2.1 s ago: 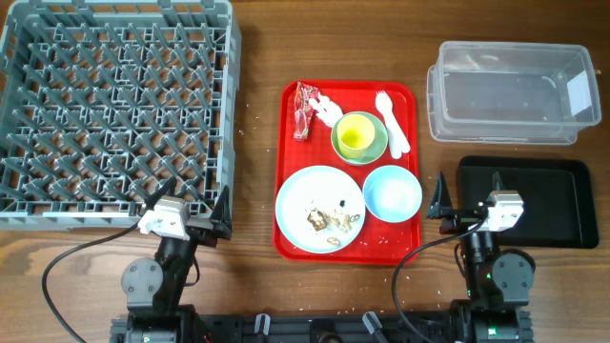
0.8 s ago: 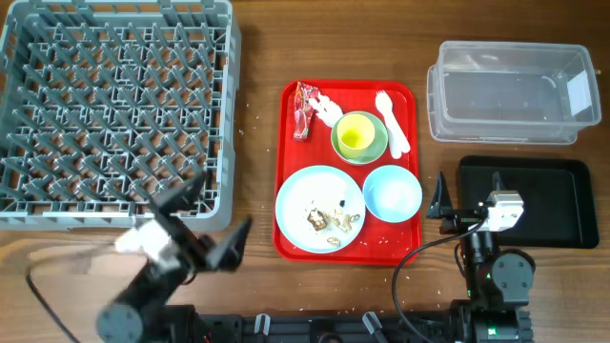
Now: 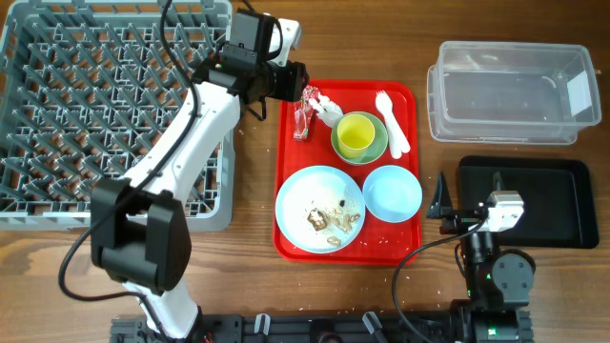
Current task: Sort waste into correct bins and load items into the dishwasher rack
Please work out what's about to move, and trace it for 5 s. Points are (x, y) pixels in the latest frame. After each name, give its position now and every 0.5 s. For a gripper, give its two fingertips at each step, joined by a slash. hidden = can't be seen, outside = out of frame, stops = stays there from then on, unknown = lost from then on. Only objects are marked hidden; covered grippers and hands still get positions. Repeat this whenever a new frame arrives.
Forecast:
yellow cup: (356, 134) hidden hidden (337, 109) (262, 68) (133, 66) (133, 78) (127, 91) (125, 94) stops
robot's left gripper: (288, 74)/(308, 80) (333, 105)/(346, 110) (368, 132)/(382, 146) (371, 141)/(372, 141) (208, 42)/(208, 42) (118, 64)/(118, 64) (113, 69)/(112, 67) (126, 41)/(126, 41) (134, 57)/(134, 57) (124, 76)/(124, 76) (124, 60)/(132, 52)

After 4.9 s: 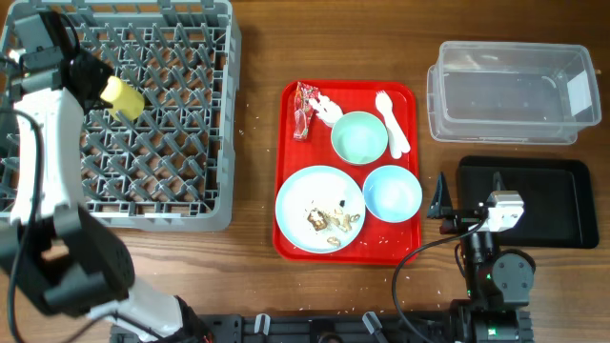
pale green bowl: (359, 138) (359, 138) (359, 138) (355, 135) hidden (163, 100) (117, 126) (105, 153) stops
robot's left gripper: (94, 85)/(94, 85) (314, 108)/(345, 113) (376, 125)/(397, 138) (377, 144)/(383, 148) (401, 134)/(401, 135) (147, 78)/(147, 78) (106, 100)/(106, 100) (74, 149)/(60, 118) (112, 137)/(112, 137) (86, 160)/(86, 160) (194, 101)/(202, 94)

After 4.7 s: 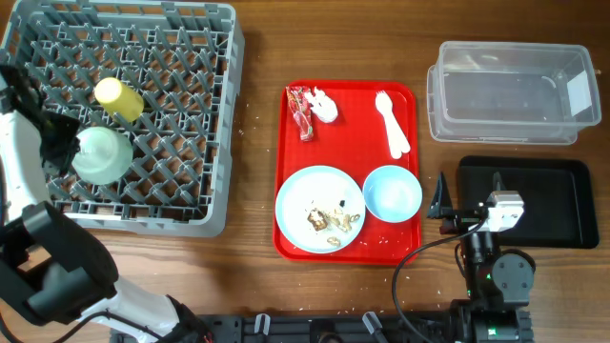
light blue bowl: (392, 193) (392, 193) (392, 193) (361, 145) (348, 133) (346, 134) hidden hidden (197, 15) (144, 20) (126, 43)
robot's left gripper: (73, 154)/(73, 154) (307, 121)/(330, 118) (362, 161)/(383, 169) (340, 133)/(349, 135) (346, 110)/(365, 118) (359, 145)/(374, 153) (379, 149)/(379, 150) (372, 89)/(372, 90) outside (143, 5)/(143, 5) (94, 30)/(96, 14)

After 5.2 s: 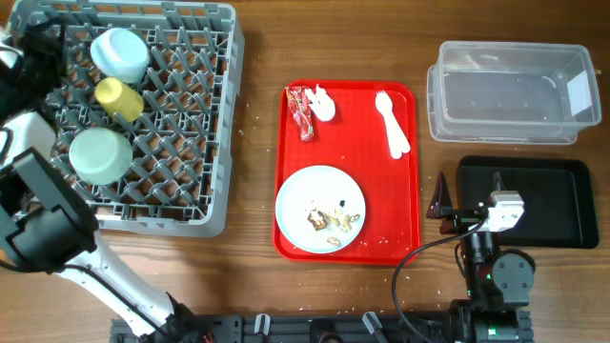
crumpled white napkin: (321, 104) (321, 104) (321, 104) (321, 104) (321, 104) (321, 104) (321, 104) (321, 104) hidden hidden (482, 106)
robot's left gripper: (65, 39)/(65, 21) (139, 35)/(139, 35) (88, 48)/(88, 48) (56, 48)/(85, 23) (4, 119)/(15, 67) (20, 113)/(29, 62) stops
robot's right gripper: (441, 173)/(493, 173) (441, 173)/(493, 173) (441, 173)/(493, 173) (441, 173)/(493, 173) (442, 170)/(490, 168) (446, 106)/(492, 92) (317, 99)/(346, 95) (319, 104)/(340, 103) (435, 54)/(436, 54) (441, 56)/(478, 80) (295, 109)/(330, 108)

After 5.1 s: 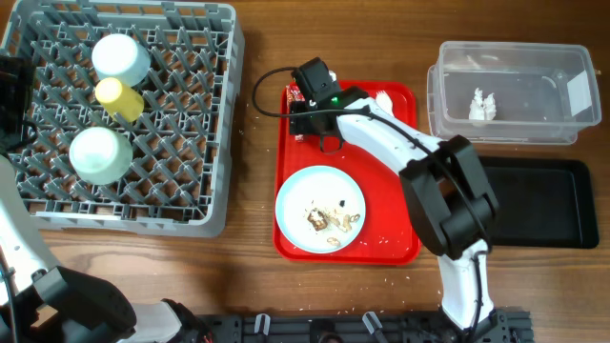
red snack wrapper: (299, 112) (381, 102) (462, 92) (463, 92) (464, 91) (464, 91) (464, 91) (464, 91) (464, 91) (464, 91) hidden
white plastic fork: (393, 121) (393, 121) (393, 121) (393, 121) (394, 121) (396, 122) (398, 122) (398, 122) (393, 127) (281, 99) hidden
robot's right gripper: (296, 120)/(326, 121) (347, 93)/(348, 93) (474, 73)/(491, 82) (356, 85)/(389, 82) (362, 136)/(389, 127) (359, 123)/(364, 123) (397, 110)/(410, 109) (396, 116)/(398, 116) (396, 122)/(397, 122) (307, 61)/(309, 61) (269, 75)/(285, 79)

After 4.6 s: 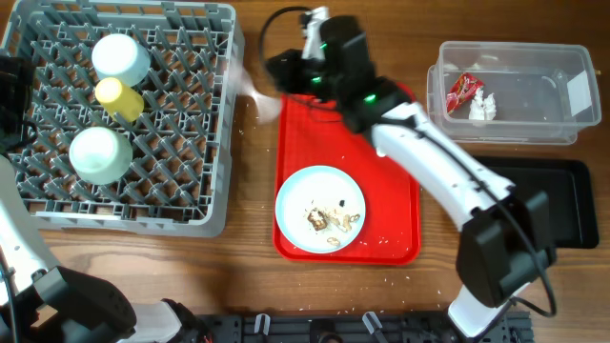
white plastic fork: (254, 92) hidden hidden (393, 86) stops
light blue plate: (320, 210) (321, 210) (321, 211) (325, 209) (334, 204) (343, 199) (355, 183) (417, 177) (499, 174) (538, 174) (549, 175)
food scraps: (331, 221) (331, 222) (332, 222) (332, 222) hidden hidden (365, 191) hidden (514, 195) (537, 209) (536, 214)
robot's right gripper: (267, 64)/(268, 64) (313, 75)/(334, 83) (328, 137)/(353, 138) (282, 216)/(292, 211) (288, 246)/(296, 241) (304, 216)/(305, 216) (317, 197)/(317, 197) (371, 169)/(372, 169) (473, 133)/(474, 133) (534, 133)/(534, 133) (569, 139)/(569, 139)

